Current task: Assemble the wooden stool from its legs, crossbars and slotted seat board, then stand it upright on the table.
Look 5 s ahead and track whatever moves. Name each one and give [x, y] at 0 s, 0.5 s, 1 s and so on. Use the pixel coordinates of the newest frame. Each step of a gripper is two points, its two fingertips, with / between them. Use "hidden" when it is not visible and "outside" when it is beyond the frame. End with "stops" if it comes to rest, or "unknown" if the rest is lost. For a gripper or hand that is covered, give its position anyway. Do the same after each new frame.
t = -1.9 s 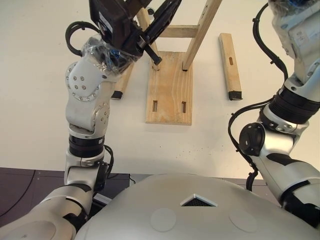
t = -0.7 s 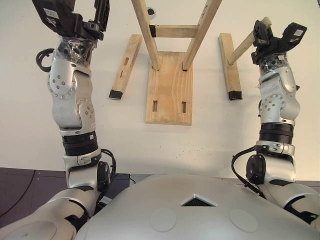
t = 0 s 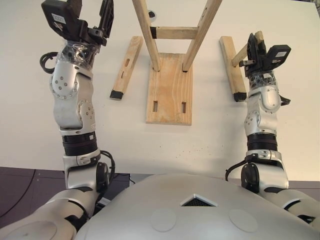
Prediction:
slotted wooden seat board: [170, 88] [170, 88] [170, 88] [166, 85] stops
wooden leg with black-taped tip: [233, 68] [232, 67] [230, 66] [256, 19] hidden [233, 2] [217, 2] [172, 8] [138, 40] [121, 67] [121, 72]
wooden crossbar: [247, 49] [246, 49] [245, 49] hidden hidden hidden hidden hidden [167, 65] [159, 70] [158, 81]
left gripper: [80, 0]/[110, 0] [90, 0]/[119, 0] [99, 0]/[128, 0] [93, 0]/[119, 0] [144, 0]/[167, 0] [161, 0]/[180, 0] [166, 0]/[186, 0] [146, 0]/[164, 0] [142, 34]/[151, 44] [140, 65]/[143, 82] [141, 74]/[140, 91]
right gripper: [251, 33]/[262, 37] [242, 54]/[254, 53] [232, 74]/[246, 69] [252, 35]/[271, 32] [248, 4]/[264, 4] [219, 0]/[234, 0] [203, 0]/[218, 0] [211, 27]/[220, 14] [217, 47]/[225, 29] [216, 53]/[224, 37] [212, 58]/[220, 42]

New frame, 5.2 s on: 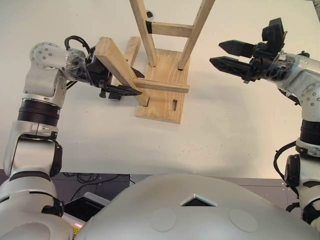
slotted wooden seat board: [163, 86] [177, 82] stops
wooden leg marked 9: [144, 28] [157, 25] [154, 25] stops
wooden leg: [197, 30] [207, 25] stops
wooden crossbar with black tape: [170, 29] [182, 25] [179, 23] stops
wooden leg with black-taped tip: [125, 73] [148, 76] stops
wooden leg marked 1: [126, 67] [128, 67] [126, 66] [126, 66] [103, 29] hidden hidden [137, 2] [165, 13] [207, 41] [234, 62]
wooden crossbar: [161, 86] [184, 84] [186, 85] stops
left gripper: [145, 76]/[142, 93] [166, 76]/[166, 94] [146, 83]/[153, 104] [125, 79]/[136, 91] [91, 41]/[108, 45] [96, 9]/[115, 10] [126, 0]/[143, 0] [129, 0]/[146, 0] [123, 2]/[139, 3] [117, 8]/[130, 9] [115, 13]/[128, 16]
right gripper: [210, 60]/[218, 44] [210, 64]/[220, 50] [219, 53]/[230, 41] [221, 50]/[233, 38] [235, 23]/[246, 15] outside outside outside outside [204, 65]/[207, 54] [212, 75]/[215, 62]

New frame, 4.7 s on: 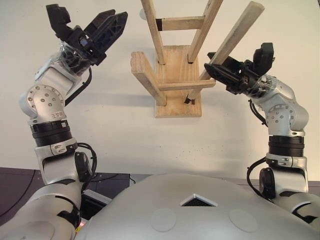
slotted wooden seat board: [178, 82] [177, 82] [177, 82] [174, 83] [173, 74] [172, 75] [168, 75] [166, 74] [167, 72] [168, 73] [174, 62]
wooden leg marked 9: [154, 25] [153, 26] [153, 26] [146, 29] [151, 20] [149, 20] [140, 22] [138, 21] stops
wooden leg: [206, 24] [205, 25] [205, 25] [198, 26] [199, 19] [197, 19] [190, 18] [186, 17] [185, 15] [186, 16] [176, 11]
wooden crossbar with black tape: [180, 23] [179, 25] [179, 25] [173, 27] [175, 17] [173, 16] [165, 16] [161, 15] [161, 13] [162, 14] [158, 8]
wooden leg with black-taped tip: [149, 79] [147, 79] [147, 78] [145, 84] [143, 67] [141, 68] [132, 73] [131, 71] [134, 68] [138, 68] [175, 55]
wooden leg marked 1: [224, 53] [241, 69] [235, 73] [230, 80] [224, 68] [219, 64] [210, 66] [207, 63] [209, 58] [212, 57] [218, 36]
wooden crossbar: [187, 85] [186, 86] [186, 86] [184, 88] [181, 74] [179, 75] [171, 79] [169, 77] [172, 73] [174, 72] [197, 50]
left gripper: [114, 10]/[127, 12] [115, 16]/[128, 19] [122, 21]/[135, 25] [121, 25]/[134, 28] [122, 25]/[135, 28] [127, 24]/[142, 29] [125, 11]/[145, 15] [123, 0]/[142, 0] [125, 0]/[144, 1] [128, 31]/[148, 37] [156, 76]/[170, 95]
right gripper: [204, 65]/[207, 54] [217, 82]/[219, 67] [213, 90]/[212, 73] [206, 97]/[206, 79] [201, 86]/[204, 67] [198, 84]/[199, 66] [190, 87]/[190, 70] [189, 85]/[188, 68] [192, 81]/[192, 62] [199, 106]/[199, 88] [201, 90]/[208, 71]

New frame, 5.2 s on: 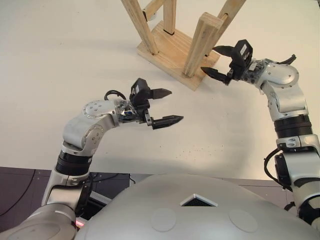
slotted wooden seat board: [178, 55] [175, 63] [173, 70] [173, 89] [172, 112] [170, 112] [169, 101] [169, 101] [169, 101] [168, 104] [166, 68]
wooden leg marked 9: [138, 17] [133, 26] [128, 34] [139, 34] [140, 50] [137, 67] [135, 73] [135, 73] [135, 73] [135, 75] [135, 55]
wooden leg: [170, 7] [166, 10] [162, 13] [140, 67] [125, 73] [124, 52] [126, 41] [126, 41] [126, 41] [126, 43] [127, 45]
wooden crossbar with black tape: [155, 4] [153, 14] [150, 24] [145, 54] [135, 66] [131, 62] [132, 58] [132, 58] [132, 58] [132, 61] [132, 51]
wooden leg with black-taped tip: [200, 46] [204, 56] [208, 66] [219, 87] [227, 76] [215, 52] [201, 40] [201, 40] [201, 40] [201, 43] [200, 44]
wooden leg marked 1: [222, 21] [222, 24] [223, 28] [222, 35] [213, 52] [199, 66] [191, 71] [191, 71] [191, 71] [190, 73] [191, 53]
wooden crossbar: [211, 34] [214, 40] [216, 46] [215, 64] [214, 71] [205, 64] [196, 56] [196, 56] [196, 56] [196, 59] [195, 49]
left gripper: [172, 92]/[183, 118] [148, 87]/[161, 109] [123, 82]/[139, 101] [134, 90]/[148, 109] [136, 96]/[145, 107] [132, 81]/[137, 79] [121, 71]/[124, 66] [110, 104]/[120, 125] [130, 101]/[138, 122] [130, 103]/[137, 115] [122, 66]/[126, 74]
right gripper: [201, 67]/[212, 48] [197, 77]/[206, 65] [193, 88]/[201, 82] [200, 104]/[206, 92] [207, 110]/[211, 99] [206, 91]/[210, 90] [213, 79]/[217, 79] [219, 112]/[227, 87] [203, 116]/[209, 92] [202, 111]/[207, 98] [208, 71]/[211, 63]

